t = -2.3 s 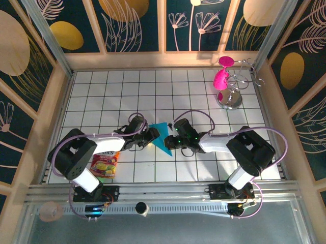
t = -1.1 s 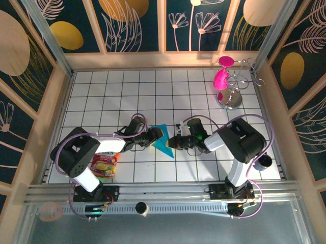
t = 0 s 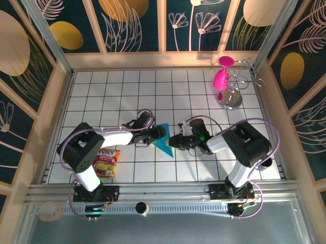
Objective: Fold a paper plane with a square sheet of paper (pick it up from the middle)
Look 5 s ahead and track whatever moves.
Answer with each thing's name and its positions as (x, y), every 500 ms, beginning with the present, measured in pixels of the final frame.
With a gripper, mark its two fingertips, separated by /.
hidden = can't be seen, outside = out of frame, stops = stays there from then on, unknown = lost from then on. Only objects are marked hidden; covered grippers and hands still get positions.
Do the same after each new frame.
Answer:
robot's left gripper: (156, 138)/(163, 134) (155, 138)/(164, 134) (155, 138)/(165, 134) (155, 138)/(165, 134) (155, 138)/(164, 134) (155, 138)/(164, 134) (149, 126)/(159, 123) (158, 132)/(161, 131) (166, 136)/(167, 135) (163, 137)/(163, 137) (161, 137)/(162, 137)

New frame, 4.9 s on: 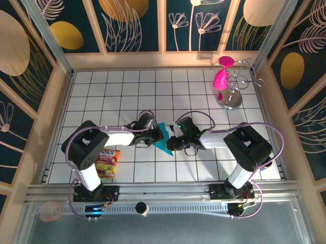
robot's right gripper: (167, 147)/(167, 147) (167, 145)/(168, 145) (167, 140)/(169, 140) (166, 148)/(167, 148) (168, 150)/(168, 150) (167, 147)/(169, 147) (168, 145)/(172, 144) (169, 146)/(170, 145) stops

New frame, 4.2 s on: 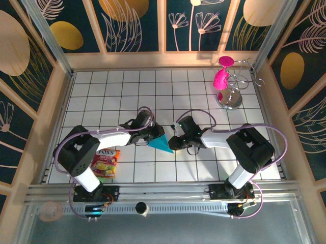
robot's right gripper: (169, 146)/(170, 145) (169, 146)/(170, 146) (168, 145)/(170, 145) (163, 144)/(163, 144) (163, 142)/(163, 142) (166, 144)/(166, 144) (175, 152)/(175, 152) (167, 140)/(167, 140) stops

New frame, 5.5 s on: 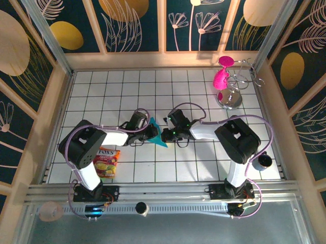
blue folded paper: (154, 132) (152, 130) (151, 129) (152, 129) (153, 129) (154, 127) (153, 121) (152, 116) (152, 112) (150, 109) (145, 107)
robot's left gripper: (156, 132)/(156, 132) (147, 125)/(148, 125) (139, 116)/(140, 116) (131, 108)/(133, 107) (135, 125)/(139, 121) (145, 130)/(149, 125) (147, 131)/(151, 126) (149, 119)/(152, 115) (154, 119)/(156, 116) (157, 117)/(158, 115) (156, 117)/(156, 116)
robot's right gripper: (164, 140)/(164, 140) (163, 139)/(163, 139) (162, 137)/(162, 137) (163, 135)/(164, 135) (161, 121)/(165, 121) (160, 126)/(162, 126) (159, 125)/(159, 125) (160, 111)/(160, 111) (160, 108)/(160, 108) (160, 108)/(160, 108) (161, 108)/(163, 111)

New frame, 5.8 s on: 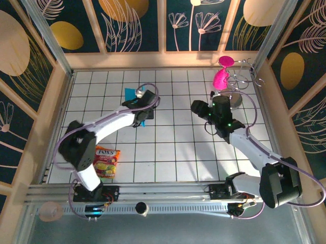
blue folded paper: (137, 103) (144, 114) (146, 118) (149, 120) (152, 121) (157, 123) (162, 125) (166, 128) (169, 131) stops
robot's left gripper: (143, 111)/(144, 111) (143, 124)/(144, 124) (143, 124)/(147, 126) (158, 127)/(166, 127) (153, 122)/(164, 119) (142, 125)/(153, 122) (148, 128)/(156, 125) (159, 137)/(163, 134) stops
robot's right gripper: (193, 104)/(199, 107) (197, 107)/(203, 110) (197, 107)/(203, 111) (196, 108)/(203, 111) (192, 108)/(198, 112) (187, 111)/(194, 115) (183, 114)/(190, 119) (175, 130)/(180, 136) (172, 135)/(177, 141) stops

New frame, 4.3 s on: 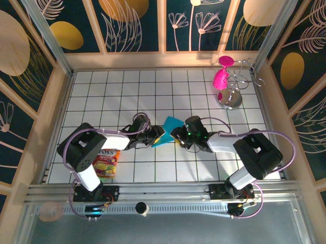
blue folded paper: (169, 131) (169, 131) (168, 131) (168, 131) (168, 129) (170, 126) (172, 124) (172, 125) (172, 126) (173, 128) (174, 131)
robot's left gripper: (159, 137)/(163, 133) (159, 137)/(163, 133) (159, 137)/(163, 133) (159, 137)/(163, 133) (157, 136)/(163, 131) (156, 127)/(164, 128) (160, 131)/(167, 137) (164, 134)/(167, 138) (164, 134)/(167, 137) (166, 135)/(166, 136) (168, 140)/(168, 140)
robot's right gripper: (171, 135)/(175, 139) (171, 135)/(175, 140) (172, 135)/(176, 140) (169, 133)/(172, 136) (171, 134)/(171, 134) (175, 130)/(175, 130) (176, 128)/(176, 129) (175, 129)/(175, 129) (174, 129)/(174, 130) (174, 126)/(178, 132) (184, 120)/(190, 128)

